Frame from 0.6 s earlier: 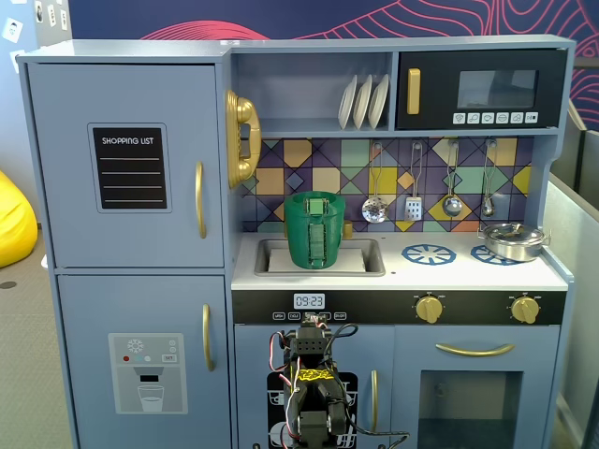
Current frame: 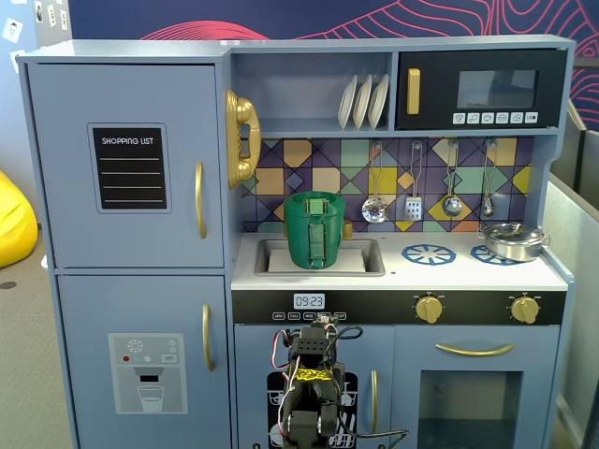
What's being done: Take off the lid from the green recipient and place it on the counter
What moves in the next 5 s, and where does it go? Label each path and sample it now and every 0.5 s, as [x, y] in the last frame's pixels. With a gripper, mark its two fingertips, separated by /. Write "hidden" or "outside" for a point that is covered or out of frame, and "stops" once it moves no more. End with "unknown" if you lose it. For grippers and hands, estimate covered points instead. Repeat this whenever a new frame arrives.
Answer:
green lid: [314, 202] [314, 202] [314, 202] [314, 202] [314, 202] [314, 202] [314, 201] [345, 202] [383, 203] [411, 217] [422, 248]
black robot gripper: [319, 321]/[326, 321] [313, 278]/[326, 278] [306, 235]/[327, 234] [301, 212]/[327, 211] [301, 207]/[326, 207] [304, 205]/[324, 205] [306, 205]/[323, 205] [334, 205]/[349, 206] [367, 205]/[383, 207] [391, 217]/[407, 220] [402, 247]/[417, 250]

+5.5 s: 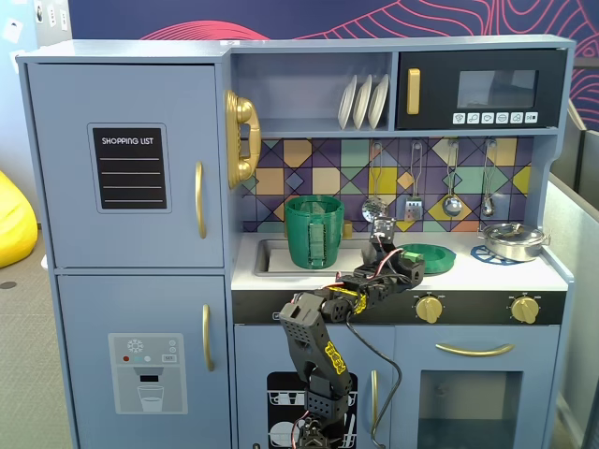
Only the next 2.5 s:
black robot gripper: [403, 257]/[420, 261] [376, 260]/[400, 263] [326, 268]/[348, 269] [321, 285]/[338, 287] [316, 303]/[328, 304] [312, 321]/[317, 321]

